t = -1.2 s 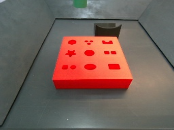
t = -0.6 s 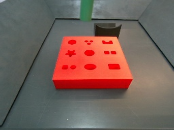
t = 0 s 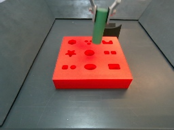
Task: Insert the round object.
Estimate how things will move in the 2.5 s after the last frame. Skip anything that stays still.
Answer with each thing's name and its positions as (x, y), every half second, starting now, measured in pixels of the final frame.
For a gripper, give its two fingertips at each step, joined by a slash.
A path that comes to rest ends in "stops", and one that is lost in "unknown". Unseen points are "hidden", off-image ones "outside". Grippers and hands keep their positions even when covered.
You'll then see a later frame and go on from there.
green cylinder: (100, 26) (93, 31) (90, 35) (91, 39) (90, 40) (89, 44)
gripper: (106, 23)/(94, 21) (102, 34)/(91, 33) (95, 35)/(83, 34) (96, 35)/(85, 35) (95, 37)/(84, 37) (94, 39)/(83, 39)

